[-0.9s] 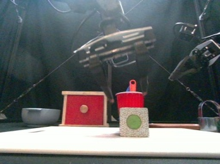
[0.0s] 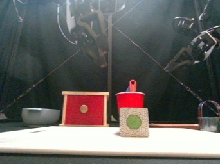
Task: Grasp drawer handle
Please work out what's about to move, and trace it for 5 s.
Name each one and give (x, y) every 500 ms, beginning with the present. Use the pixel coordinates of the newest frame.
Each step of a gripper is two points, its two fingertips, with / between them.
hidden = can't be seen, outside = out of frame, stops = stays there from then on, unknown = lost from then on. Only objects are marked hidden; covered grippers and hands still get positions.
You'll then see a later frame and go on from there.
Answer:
robot's left gripper: (108, 62)/(111, 47) (78, 38)/(66, 20) (68, 41)/(56, 26) (70, 46)/(59, 32) (72, 40)/(65, 23) (78, 54)/(77, 35) (77, 83)/(87, 65) (75, 103)/(88, 87) (77, 111)/(91, 96) (76, 114)/(91, 100) (80, 114)/(94, 101)
robot's right gripper: (167, 67)/(167, 67) (166, 63)/(166, 63) (165, 62)/(165, 62) (162, 58)/(162, 58) (140, 38)/(140, 38) (109, 55)/(109, 55) (89, 76)/(89, 76) (82, 88)/(82, 88) (82, 91)/(82, 91) stops

